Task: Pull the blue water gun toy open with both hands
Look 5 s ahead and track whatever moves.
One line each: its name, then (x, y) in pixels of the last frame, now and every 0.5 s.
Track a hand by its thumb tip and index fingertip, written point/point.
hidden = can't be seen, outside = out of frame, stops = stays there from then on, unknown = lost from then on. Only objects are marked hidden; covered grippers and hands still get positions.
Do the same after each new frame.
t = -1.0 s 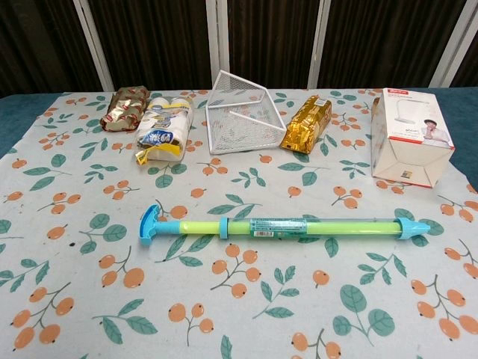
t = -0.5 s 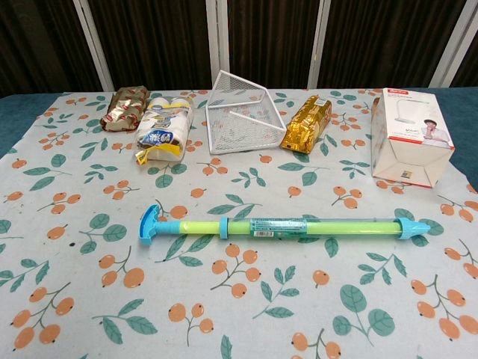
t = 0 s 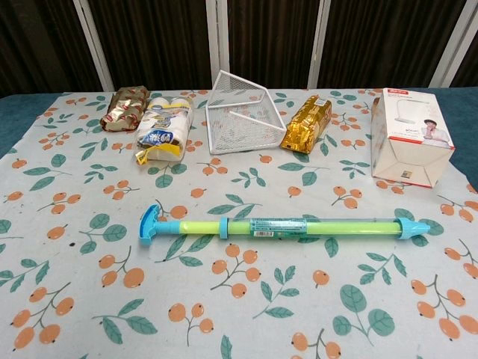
blue and green water gun toy: (284, 227) (284, 227) (284, 227) (284, 227) (285, 230) (284, 238) (270, 231) (260, 223) (259, 223) (261, 222) (264, 223)
left robot hand: outside (15, 202)/(81, 120) (149, 222)/(181, 183) (171, 234)/(192, 206) (169, 241)/(185, 217) (162, 234)/(171, 219) (147, 222)/(156, 209) (141, 219)/(147, 207) (140, 220)/(147, 208) (143, 219)/(150, 206) (146, 220)/(152, 207)
right robot hand: outside outside outside outside outside outside outside outside (407, 224)/(377, 157) (386, 223)/(367, 181) (387, 234)/(371, 202)

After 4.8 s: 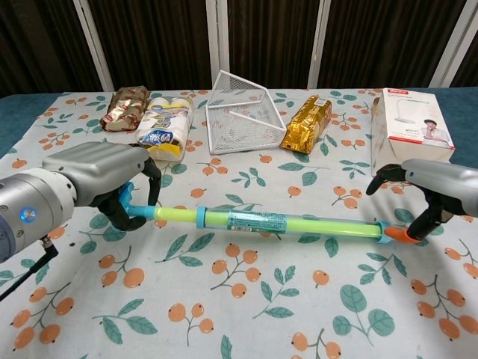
blue and green water gun toy: (263, 222) (265, 223) (268, 224) (269, 226) (271, 221) (270, 215) (267, 212) (262, 206) (258, 200) (254, 195) (253, 194)
left robot hand: (145, 219)/(152, 206) (147, 221)/(153, 208) (149, 222)/(156, 209) (150, 223)/(157, 210) (149, 225)/(156, 211) (140, 223)/(145, 208) (119, 224)/(125, 209) (91, 219)/(96, 204) (65, 213)/(70, 198) (45, 208)/(51, 193) (35, 209)/(41, 194)
right robot hand: (385, 231)/(368, 194) (389, 239)/(376, 214) (386, 242)/(376, 222) (385, 244)/(377, 225) (388, 235)/(381, 217) (400, 224)/(393, 206) (417, 216)/(409, 200) (431, 212)/(423, 195) (446, 206)/(437, 190) (460, 199)/(451, 184) (468, 199)/(458, 183)

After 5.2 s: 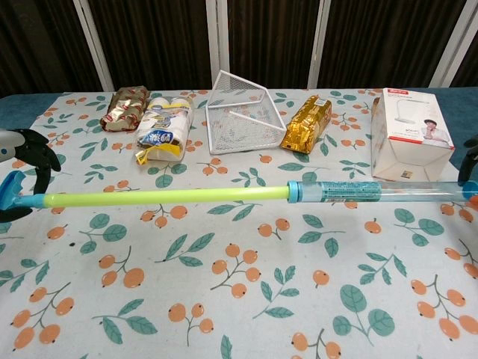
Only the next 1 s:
blue and green water gun toy: (252, 194) (273, 204) (273, 204)
left robot hand: (31, 210)/(38, 195) (22, 230)/(77, 150) (0, 221)/(28, 139)
right robot hand: (471, 200)/(461, 184) (468, 203)/(449, 152) (477, 198)/(462, 140)

